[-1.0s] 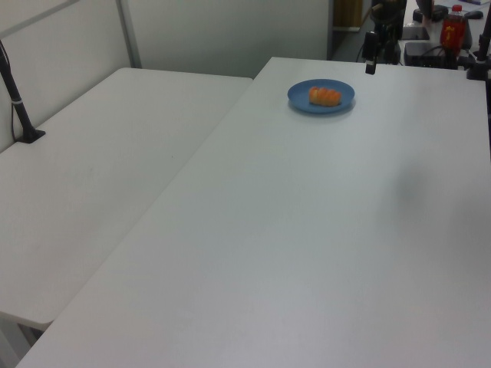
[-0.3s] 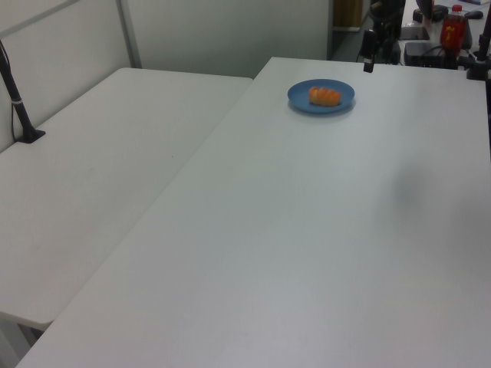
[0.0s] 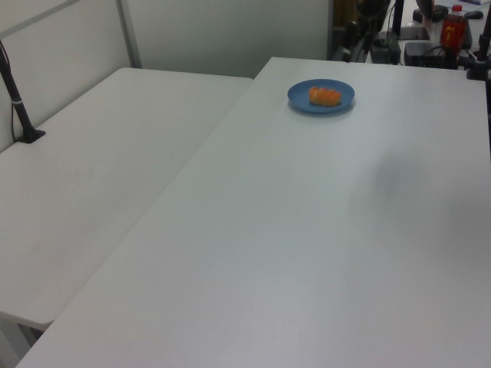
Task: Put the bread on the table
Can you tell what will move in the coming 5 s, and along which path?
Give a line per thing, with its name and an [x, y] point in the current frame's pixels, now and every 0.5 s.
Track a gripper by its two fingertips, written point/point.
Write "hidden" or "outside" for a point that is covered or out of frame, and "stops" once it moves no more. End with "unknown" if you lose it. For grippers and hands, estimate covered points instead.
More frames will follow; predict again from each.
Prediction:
orange bread roll: [325, 97] [325, 97] [325, 97] [325, 97] [325, 97] [324, 97] [322, 97] [328, 71] [362, 61] [375, 82] [369, 135]
black robot gripper: [344, 61]/[364, 52] [329, 66]/[348, 54] [328, 83]/[345, 71] [322, 91]/[340, 78] [317, 95]/[335, 82] [316, 102]/[331, 90] [318, 101]/[326, 94] [324, 75]/[331, 69] [358, 64]/[365, 59] [372, 87]/[377, 81] [366, 140]/[372, 132]

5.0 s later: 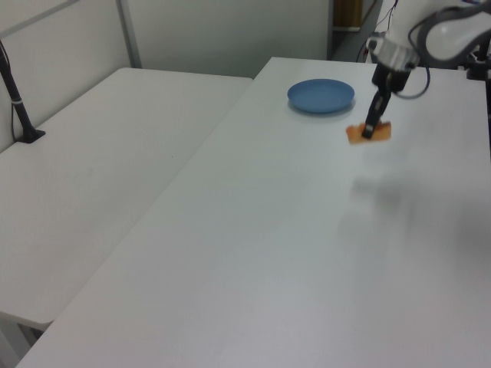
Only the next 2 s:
orange bread roll: [369, 133] [368, 180] [367, 193] [369, 195] [371, 195]
black robot gripper: [366, 138]/[372, 130] [365, 186]/[371, 178] [363, 200]/[369, 191] [367, 203]/[377, 187] [367, 163]/[383, 145]

